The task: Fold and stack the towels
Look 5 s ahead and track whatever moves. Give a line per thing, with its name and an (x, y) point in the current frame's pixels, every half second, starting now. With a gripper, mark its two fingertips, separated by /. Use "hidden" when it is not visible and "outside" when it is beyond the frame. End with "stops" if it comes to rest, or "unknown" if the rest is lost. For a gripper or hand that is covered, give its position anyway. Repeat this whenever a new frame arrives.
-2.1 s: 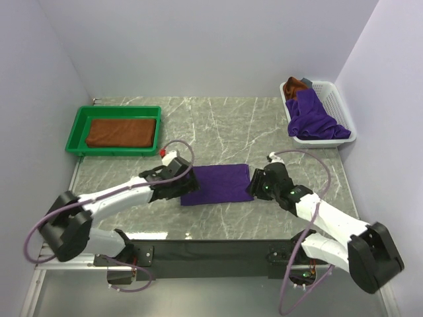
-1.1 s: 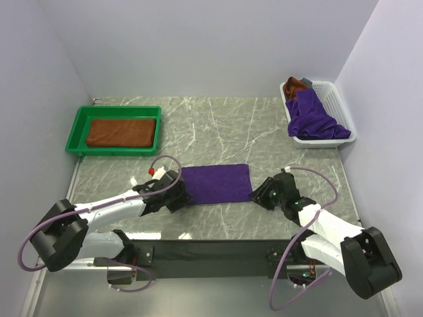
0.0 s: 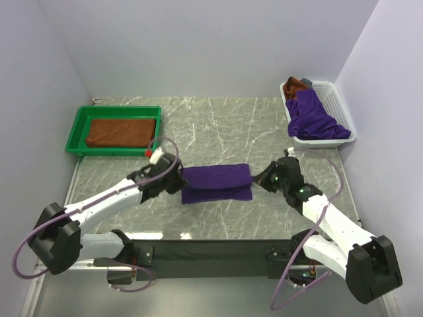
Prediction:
folded purple towel: (217, 184) (216, 168) (217, 173) (217, 180) (217, 182) (217, 183) (216, 184) (215, 185) (215, 185) (215, 182) (214, 180)
robot's left gripper: (186, 183)/(186, 183) (182, 137)/(182, 137) (181, 149)/(181, 149) (183, 182)/(183, 182) (185, 198)/(185, 198) (183, 191)/(183, 191) (181, 198)/(183, 197) (171, 185)/(189, 176) (189, 167)/(197, 163) (185, 166)/(191, 161) (185, 164)/(195, 157)
robot's right gripper: (253, 178)/(253, 178) (252, 138)/(252, 138) (249, 146)/(249, 146) (253, 174)/(253, 174) (254, 193)/(254, 193) (254, 188)/(254, 188) (251, 201)/(251, 201) (247, 173)/(256, 178) (235, 161)/(240, 166) (238, 159)/(242, 164) (238, 152)/(243, 155)

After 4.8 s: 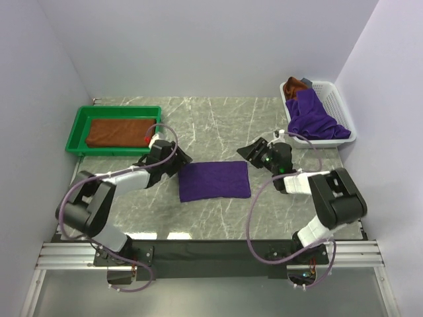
folded purple towel: (214, 180) (214, 181) (212, 181) (206, 185) (204, 186) (204, 186) (202, 186) (202, 186) (202, 187) (201, 188) (188, 171)
robot's left gripper: (182, 167)/(191, 159) (190, 184)/(194, 182) (184, 197)/(186, 195) (166, 188)/(185, 178) (136, 180)/(154, 167) (131, 182)/(148, 169) (134, 183)/(150, 170) (156, 194)/(171, 182) (166, 197)/(179, 183) (175, 191)/(175, 191) (171, 152)/(171, 152)
robot's right gripper: (238, 149)/(244, 154) (242, 176)/(245, 179) (246, 188)/(248, 190) (247, 173)/(253, 175) (171, 188)/(184, 180) (162, 208)/(170, 198) (169, 203)/(171, 201) (183, 201)/(183, 201) (175, 196)/(175, 196) (174, 196)/(174, 196) (189, 200)/(205, 189)

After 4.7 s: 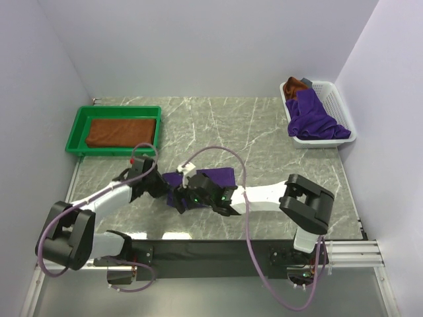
folded purple towel: (200, 188) (181, 161) (163, 142) (147, 130) (138, 127) (130, 131) (122, 133) stops
robot's left gripper: (173, 189)/(173, 189) (167, 141)/(167, 141) (138, 116)/(138, 116) (119, 116)/(119, 116) (109, 115)/(109, 115) (104, 115)/(104, 115) (83, 126)/(101, 119) (85, 127)/(105, 115) (83, 133)/(95, 123) (87, 128)/(95, 121) (90, 131)/(98, 125)
robot's right gripper: (172, 203)/(185, 192) (198, 199)/(214, 187) (204, 207)/(219, 194) (201, 209)/(216, 195) (202, 208)/(217, 194) (203, 208)/(217, 194) (205, 207)/(219, 193) (234, 144)/(257, 142) (241, 143)/(261, 143) (236, 150)/(255, 147) (234, 152)/(253, 149)

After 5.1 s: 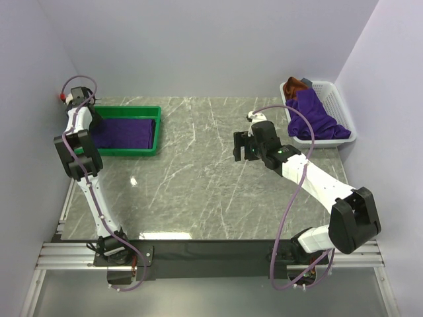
robot's left gripper: (90, 130)/(97, 125) (94, 125)/(94, 125) (88, 126)/(92, 124) (86, 127)/(94, 121) (85, 144)/(91, 138) (90, 143)/(90, 143) (83, 146)/(85, 144) (78, 140)/(92, 127) (126, 132)/(144, 121) (157, 159)/(176, 155) (157, 158)/(176, 155)
robot's right gripper: (234, 152)/(253, 149) (234, 152)/(253, 149) (234, 153)/(252, 150) (233, 155)/(251, 152) (233, 157)/(251, 154) (233, 157)/(251, 154) (233, 157)/(251, 154) (242, 131)/(264, 131) (294, 103)/(312, 111) (292, 120)/(299, 124) (303, 112)/(303, 112)

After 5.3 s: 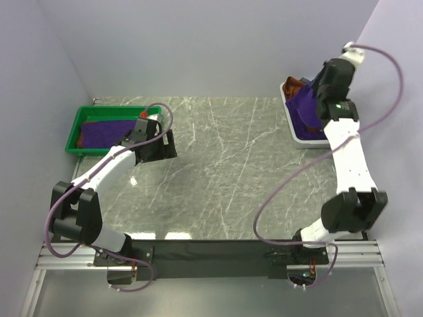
crumpled purple towel: (311, 107) (290, 84) (221, 140) (203, 172) (203, 177) (203, 177) (203, 177) (204, 176) (205, 175) (204, 176) (202, 178)
robot's left gripper: (157, 158)/(176, 155) (157, 158)/(176, 155) (154, 156)/(174, 153) (167, 174)/(186, 171) (167, 193)/(181, 187) (171, 189)/(176, 186) (172, 187)/(172, 187) (173, 192)/(173, 192) (186, 201)/(186, 201) (183, 205)/(184, 205) (181, 202)/(181, 202)
robot's right gripper: (323, 77)/(324, 78) (297, 42)/(298, 42) (223, 122)/(225, 121) (234, 189)/(244, 185) (211, 214)/(217, 207) (217, 224)/(222, 216) (222, 215)/(222, 215) (234, 126)/(234, 126) (188, 88)/(192, 85) (209, 140)/(219, 134) (222, 195)/(226, 193)

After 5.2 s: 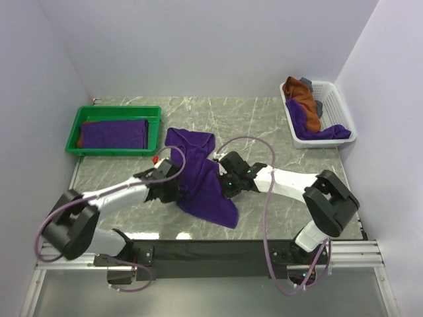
crumpled purple towel: (202, 179) (201, 169) (194, 175) (191, 178) (196, 176) (199, 171) stops
robot's left gripper: (178, 198)/(178, 198) (190, 157)/(190, 157) (159, 171)/(160, 170) (154, 168)/(169, 162) (162, 196)/(165, 195) (174, 163)/(178, 163) (162, 183)/(175, 179) (170, 197)/(178, 194) (169, 189)/(171, 188) (154, 205)/(167, 200) (164, 202)/(173, 198)
robot's right gripper: (223, 195)/(223, 195) (230, 187)/(230, 187) (211, 211)/(220, 205) (218, 201)/(221, 200) (212, 192)/(214, 192) (242, 175)/(244, 175) (236, 188)/(246, 188) (229, 203)/(236, 202) (232, 199)/(239, 198) (229, 199)/(236, 199) (224, 204)/(231, 204)

